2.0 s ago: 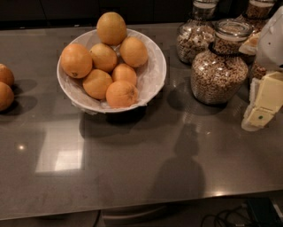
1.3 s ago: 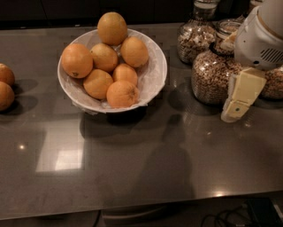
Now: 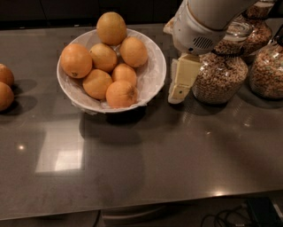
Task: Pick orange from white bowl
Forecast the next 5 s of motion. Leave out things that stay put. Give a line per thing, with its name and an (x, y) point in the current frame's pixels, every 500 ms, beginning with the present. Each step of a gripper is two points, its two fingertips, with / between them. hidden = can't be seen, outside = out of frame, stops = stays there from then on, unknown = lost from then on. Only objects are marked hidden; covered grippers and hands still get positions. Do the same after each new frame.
robot gripper: (174, 102)/(164, 30) (150, 90)/(138, 20) (124, 78)/(108, 10) (112, 75)/(95, 5) (112, 76)/(95, 5) (107, 75)/(89, 4) (102, 75)/(83, 8) (96, 75)/(80, 20) (89, 72)/(77, 32) (84, 70)/(73, 39) (82, 72)/(71, 41)

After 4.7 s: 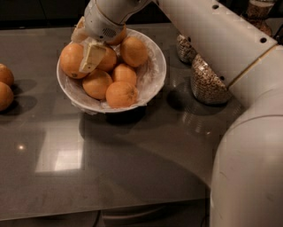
large orange: (76, 61) (75, 61) (75, 61) (76, 61) (76, 61) (76, 61) (76, 61) (76, 61) (76, 61) (76, 60) (77, 53)
robot gripper: (83, 71)/(72, 40) (82, 73)/(70, 42) (82, 78)/(68, 36) (82, 82)/(65, 29) (80, 82)/(65, 36) (79, 83)/(67, 44) (79, 82)/(70, 46) (78, 80)/(71, 47) (78, 80)/(71, 47) (78, 79)/(71, 47) (81, 74)/(71, 38)

